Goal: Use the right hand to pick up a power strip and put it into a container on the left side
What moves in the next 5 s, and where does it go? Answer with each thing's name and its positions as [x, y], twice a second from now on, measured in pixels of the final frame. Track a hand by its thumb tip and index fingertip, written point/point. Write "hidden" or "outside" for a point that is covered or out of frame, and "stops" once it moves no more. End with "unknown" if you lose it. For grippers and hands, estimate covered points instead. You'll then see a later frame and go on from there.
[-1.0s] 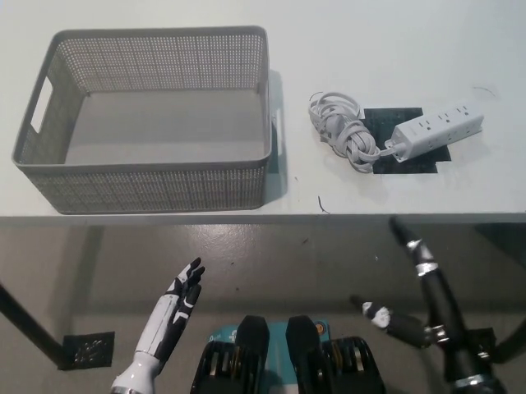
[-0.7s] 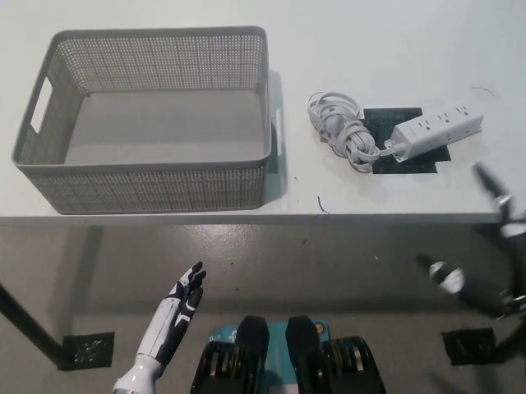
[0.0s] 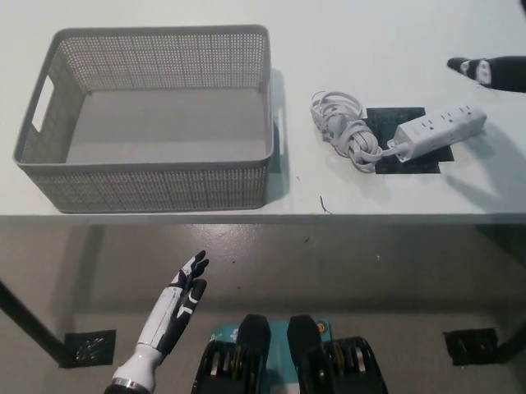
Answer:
white power strip with bundled cord: [396, 133] [396, 133] [396, 133] [396, 133] [397, 133] [400, 134] [402, 135] [408, 117] [419, 54] [415, 3] hidden
right robot hand: [448, 62]/[505, 0] [419, 121]/[407, 21] [402, 146]/[389, 61] [385, 161]/[373, 85] [375, 165]/[369, 105] [370, 160]/[372, 117] [364, 152]/[370, 102] [382, 89]/[372, 66] [392, 14]/[388, 2] [390, 0]/[386, 0] outside

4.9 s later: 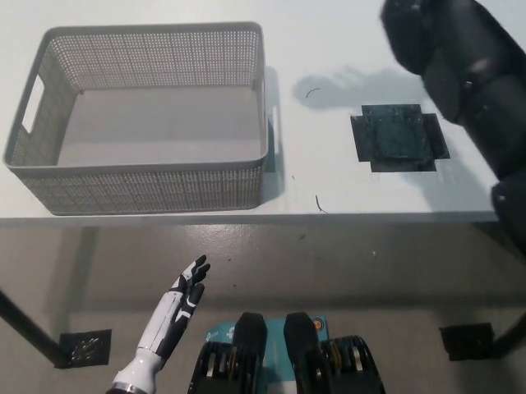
white power strip with bundled cord: hidden hidden [121, 32] [155, 78] [175, 126] stops
left robot hand: [201, 284]/[205, 255] [201, 277]/[205, 248] [202, 272]/[206, 243] [203, 272]/[207, 243] [202, 272]/[206, 244] [203, 273]/[207, 244] [203, 273]/[207, 244] [204, 273]/[208, 245] [204, 274]/[208, 245] [204, 277]/[208, 248] [205, 279]/[208, 253]
right robot hand: outside outside [103, 0]/[90, 0] [124, 12]/[110, 0] [172, 69]/[143, 10] [206, 103]/[179, 55] [223, 100]/[208, 33] outside [284, 0]/[316, 0] [306, 67]/[345, 0] [353, 153]/[403, 22]

